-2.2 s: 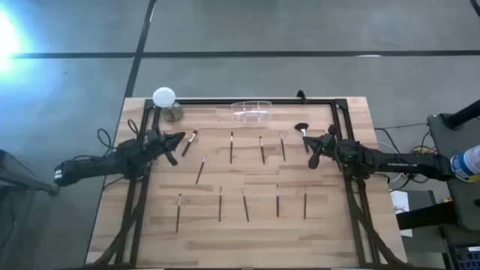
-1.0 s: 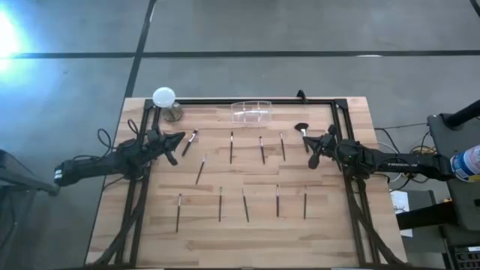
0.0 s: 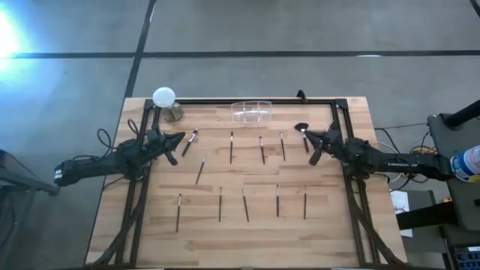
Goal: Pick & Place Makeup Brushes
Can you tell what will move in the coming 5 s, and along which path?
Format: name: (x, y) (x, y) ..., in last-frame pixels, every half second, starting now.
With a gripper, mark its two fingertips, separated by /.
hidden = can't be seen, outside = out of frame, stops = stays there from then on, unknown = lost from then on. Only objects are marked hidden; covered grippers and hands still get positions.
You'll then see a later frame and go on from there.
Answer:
large fan makeup brush: (304, 137) (304, 137) (304, 137) (304, 137) (304, 137) (296, 131) (282, 122) (270, 127) (265, 136) (265, 135) (264, 131)
robot's left gripper: (186, 136)/(186, 136) (186, 136)/(186, 136) (188, 139)/(188, 139) (191, 142)/(191, 142) stops
robot's right gripper: (304, 131)/(304, 131) (304, 130)/(304, 130) (300, 134)/(302, 133) (300, 135)/(307, 133) (300, 135)/(303, 134) (298, 129)/(300, 128) (280, 121)/(281, 120) (271, 115)/(271, 115) (276, 131)/(278, 129) (274, 140)/(276, 135) (273, 139)/(273, 138)

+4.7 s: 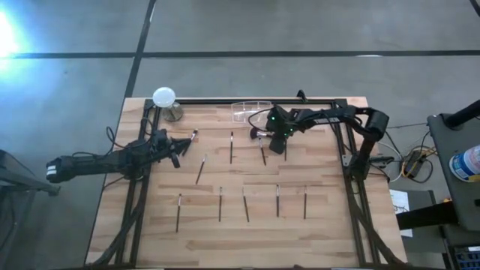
large fan makeup brush: (265, 135) (263, 128) (254, 119) (236, 130) (231, 133) (228, 133) (229, 137) (222, 146) (215, 147) stops
robot's left gripper: (192, 143)/(192, 143) (192, 141)/(192, 141) (194, 140)/(194, 140) (206, 136)/(206, 137) (224, 133)/(224, 136) (228, 132)/(229, 135) (230, 128)/(231, 131) (228, 134)/(229, 135) (211, 155)/(212, 156) (209, 154)/(211, 157) (213, 155)/(214, 157)
robot's right gripper: (273, 140)/(274, 137) (271, 135)/(271, 134) (259, 126)/(259, 125) (241, 138)/(241, 137) (229, 143)/(229, 142) (229, 143)/(229, 142) (226, 144)/(226, 144) (228, 146)/(228, 146) (239, 148)/(239, 148) stops

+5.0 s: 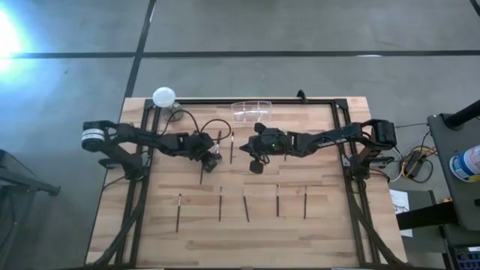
large fan makeup brush: (217, 146) (216, 146) (218, 147) (220, 148) (222, 149) (228, 136) (244, 105) (248, 102) (249, 101) (249, 102) (251, 104)
robot's left gripper: (212, 155)/(215, 158) (212, 155)/(212, 155) (214, 153)/(214, 153) (216, 154)/(216, 154) (216, 155)/(216, 155) (214, 148)/(215, 149) (214, 144)/(215, 145) (219, 133)/(219, 133) (233, 126)/(233, 126) (236, 116)/(236, 116) (235, 114)/(235, 114)
robot's right gripper: (240, 148)/(240, 148) (240, 148)/(240, 148) (238, 149)/(238, 143) (229, 151)/(226, 139) (219, 151)/(217, 146) (225, 138)/(225, 137) (237, 98)/(237, 97) (240, 98)/(241, 97) (243, 98)/(243, 97) (243, 100)/(243, 100) (245, 102)/(246, 101)

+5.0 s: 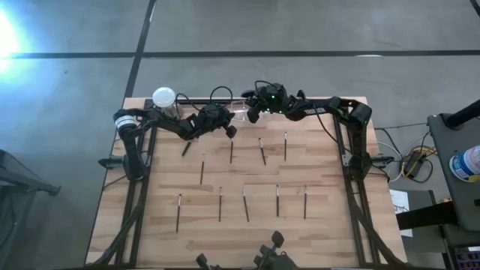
thin black makeup brush: (286, 146) (286, 146) (286, 146) (286, 146) (286, 146) (286, 146) (286, 146) (288, 146) (289, 144) (276, 127) (262, 113)
robot's left gripper: (235, 114)/(235, 114) (234, 113)/(234, 113) (225, 113)/(225, 113) (217, 118)/(217, 118) (216, 121)/(216, 121) (219, 126)/(219, 126) stops
robot's right gripper: (245, 102)/(246, 101) (245, 102)/(247, 101) (246, 103)/(246, 102) (244, 104)/(248, 100) (255, 112)/(256, 112) (281, 135)/(282, 135) (283, 137)/(287, 136) (282, 136)/(285, 136) (283, 134)/(283, 134) (271, 119)/(271, 119) (251, 88)/(252, 87)

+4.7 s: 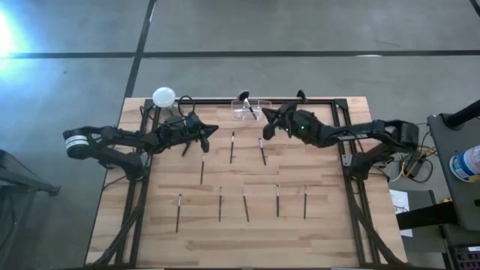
thin black makeup brush: (266, 116) (260, 112) (253, 107) stops
robot's left gripper: (219, 127)/(219, 127) (219, 126)/(219, 126) (218, 127)/(218, 127) (218, 127)/(218, 127) (218, 127)/(218, 127) (218, 128)/(218, 128) (208, 156)/(208, 156) (185, 188)/(186, 189) (179, 194)/(184, 194) (178, 197)/(183, 197) (181, 198)/(181, 198)
robot's right gripper: (263, 108)/(263, 107) (245, 83)/(245, 82) (245, 86)/(245, 86) (247, 90)/(247, 90) (249, 92)/(252, 90) (263, 115)/(263, 115) (279, 127)/(279, 127) (284, 133)/(284, 133) (284, 139)/(284, 139) stops

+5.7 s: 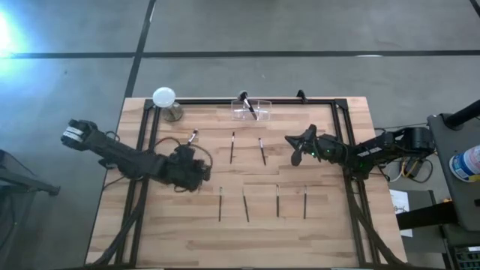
thin black makeup brush: (201, 176) (226, 147) (244, 117) (252, 97) (253, 93) (253, 99) (252, 103) stops
robot's left gripper: (205, 161)/(205, 161) (230, 138)/(230, 138) (246, 102)/(246, 102) (252, 83)/(252, 83) (251, 79)/(251, 79) (253, 85)/(253, 85) (252, 88)/(253, 89) (244, 99)/(244, 99) (227, 123)/(227, 123) (220, 121)/(220, 121) (220, 122)/(220, 122)
robot's right gripper: (284, 138)/(284, 137) (284, 137)/(284, 137) (284, 136)/(284, 136) (284, 136)/(284, 136) (284, 136)/(284, 136) (284, 136)/(284, 136) (284, 136)/(284, 136) (284, 137)/(284, 137) (273, 111)/(273, 110) (252, 103)/(257, 99) (248, 98)/(251, 96)

